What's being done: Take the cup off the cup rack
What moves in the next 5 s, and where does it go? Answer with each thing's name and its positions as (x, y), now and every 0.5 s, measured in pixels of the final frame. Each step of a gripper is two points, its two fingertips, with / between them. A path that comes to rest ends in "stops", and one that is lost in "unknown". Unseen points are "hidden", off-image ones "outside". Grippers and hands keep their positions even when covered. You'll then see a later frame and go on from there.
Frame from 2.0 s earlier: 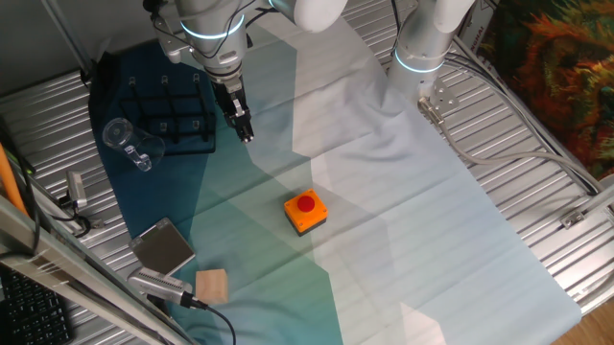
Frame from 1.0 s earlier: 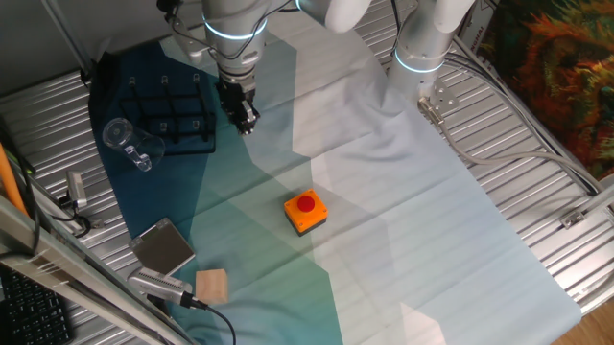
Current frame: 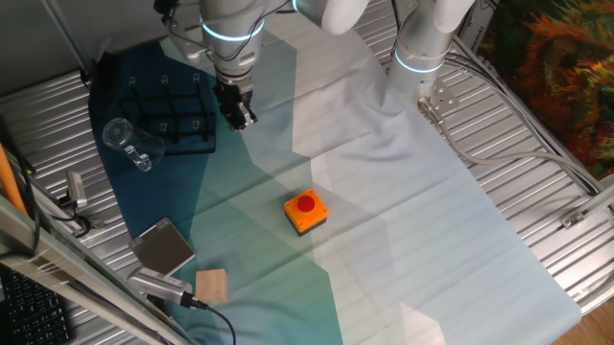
gripper: (233, 131)/(233, 131) (212, 142)/(212, 142) (194, 148)/(194, 148) (186, 153)/(186, 153) (180, 156)/(180, 156) stops

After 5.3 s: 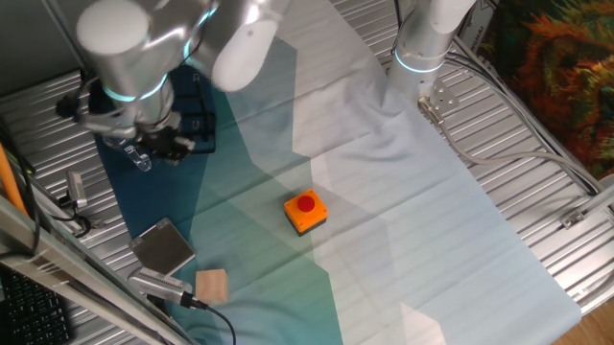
gripper: (173, 164)/(173, 164) (159, 171)/(159, 171) (153, 174)/(153, 174) (148, 178)/(148, 178) (144, 180)/(144, 180) (144, 180)/(144, 180) (143, 181)/(143, 181) (146, 179)/(139, 182) (146, 176)/(138, 180) stops

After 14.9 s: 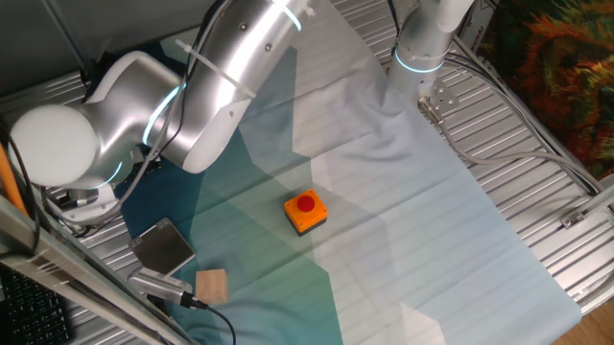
clear plastic cup: hidden hidden hidden hidden hidden (149, 144) (178, 152) (192, 163) (202, 174) (211, 180) (217, 184)
gripper: (144, 170)/(137, 172) (143, 172)/(136, 174) (143, 174)/(136, 176) (147, 173)/(139, 174) (149, 173)/(142, 174) (160, 174)/(152, 174) (176, 186)/(169, 185) (189, 190)/(183, 189) (195, 206)/(189, 204) (198, 208)/(193, 206) (199, 209)/(193, 206)

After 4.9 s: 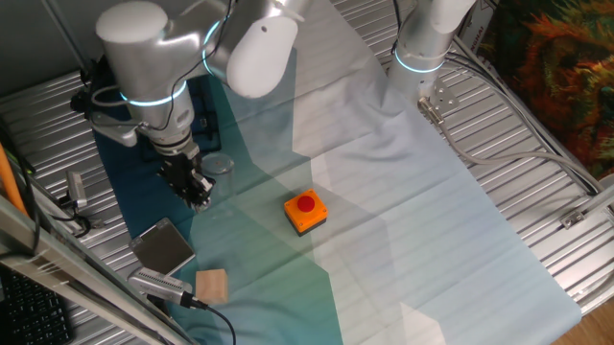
clear plastic cup: (217, 184) (218, 186) (219, 187) (218, 190) (218, 194) (216, 198) (215, 201) (214, 205) (213, 208) stops
gripper: (198, 209)/(193, 207) (199, 211)/(193, 208) (200, 211)/(194, 208) (200, 213)/(194, 210) (199, 214)/(194, 211) (196, 218)/(191, 214) (195, 220)/(190, 216) stops

